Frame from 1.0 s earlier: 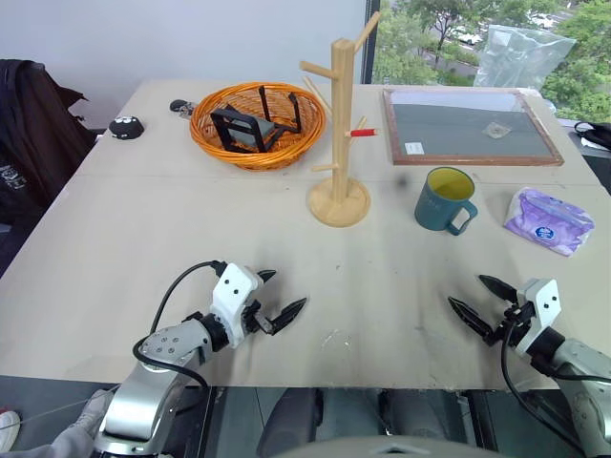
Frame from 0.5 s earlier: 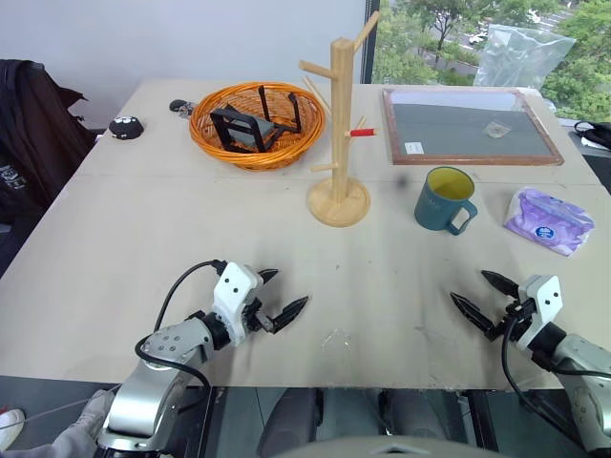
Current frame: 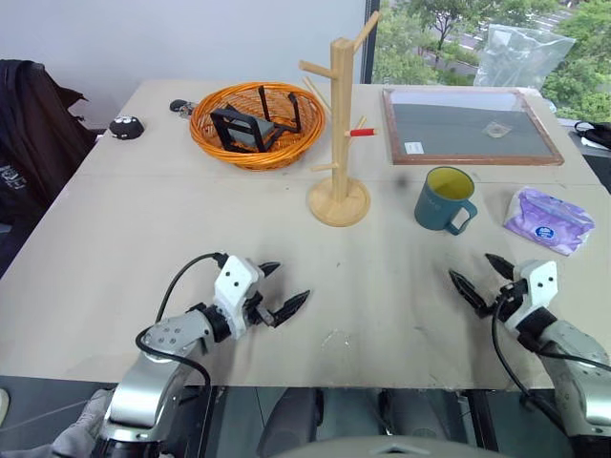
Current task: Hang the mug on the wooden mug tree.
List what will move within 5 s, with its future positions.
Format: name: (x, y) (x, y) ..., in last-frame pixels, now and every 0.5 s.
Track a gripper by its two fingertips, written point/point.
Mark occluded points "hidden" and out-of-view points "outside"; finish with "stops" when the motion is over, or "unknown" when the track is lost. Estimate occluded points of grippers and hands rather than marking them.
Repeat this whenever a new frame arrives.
teal mug with yellow interior: (445, 199) (445, 199) (447, 201) (450, 203) (452, 202) (445, 181) (409, 171) (374, 160) (362, 161) (359, 167) (357, 167)
left gripper: (281, 263)/(310, 290) (316, 230)/(337, 270) (324, 209)/(347, 250) (330, 192)/(357, 234) (333, 186)/(360, 228) (292, 167)/(327, 202) (280, 181)/(319, 214) (268, 195)/(311, 225) (267, 195)/(311, 226) (270, 221)/(310, 249) (273, 257)/(307, 281)
right gripper: (449, 269)/(485, 254) (449, 225)/(494, 222) (462, 215)/(487, 212) (474, 206)/(482, 204) (476, 203)/(484, 201) (467, 180)/(472, 174) (429, 159)/(432, 152) (391, 138)/(392, 131) (389, 133)/(394, 116) (408, 190)/(426, 161) (415, 274)/(440, 250)

